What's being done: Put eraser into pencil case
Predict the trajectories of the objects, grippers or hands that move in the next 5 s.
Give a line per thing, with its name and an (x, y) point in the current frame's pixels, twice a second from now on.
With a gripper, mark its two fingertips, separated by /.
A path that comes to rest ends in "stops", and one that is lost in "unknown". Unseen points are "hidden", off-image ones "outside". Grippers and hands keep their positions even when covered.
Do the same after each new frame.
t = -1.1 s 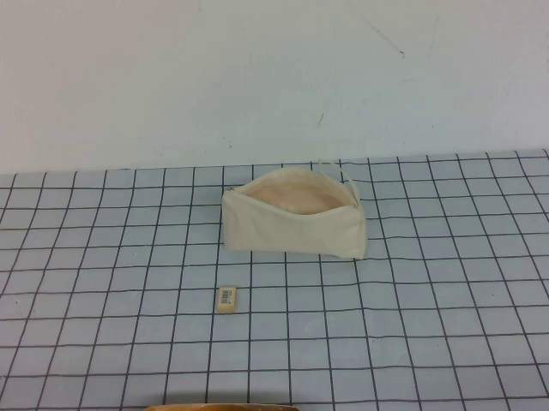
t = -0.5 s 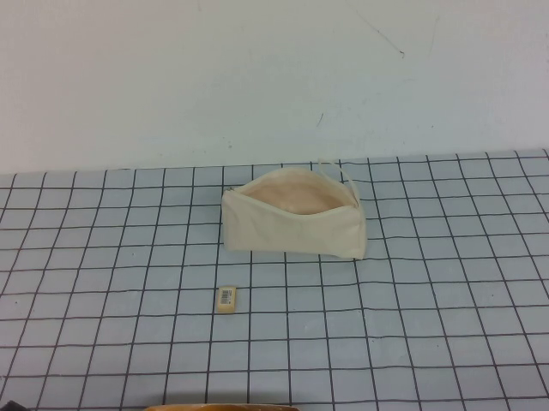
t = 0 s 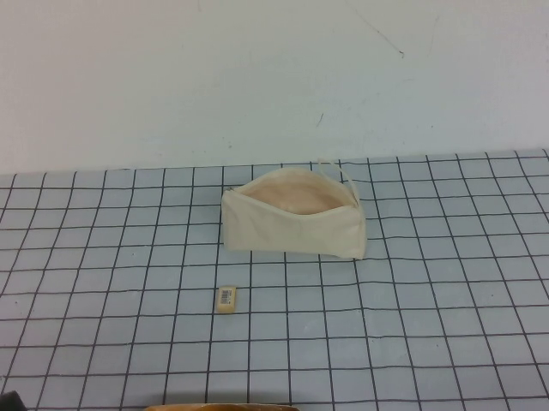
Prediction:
robot's left gripper: (7, 409)/(7, 409) (23, 321)/(23, 321) (163, 308)/(163, 308) (210, 279)/(249, 290) (210, 294)/(238, 297) (219, 302)/(233, 304) (235, 193)/(250, 195) (287, 184)/(301, 186) (279, 173)/(304, 180) (210, 176)/(210, 176) (86, 261)/(86, 261)

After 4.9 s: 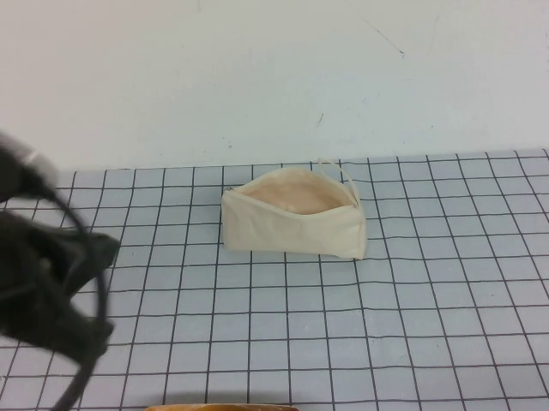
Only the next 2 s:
robot's left gripper: (107, 249)/(107, 250) outside outside outside outside

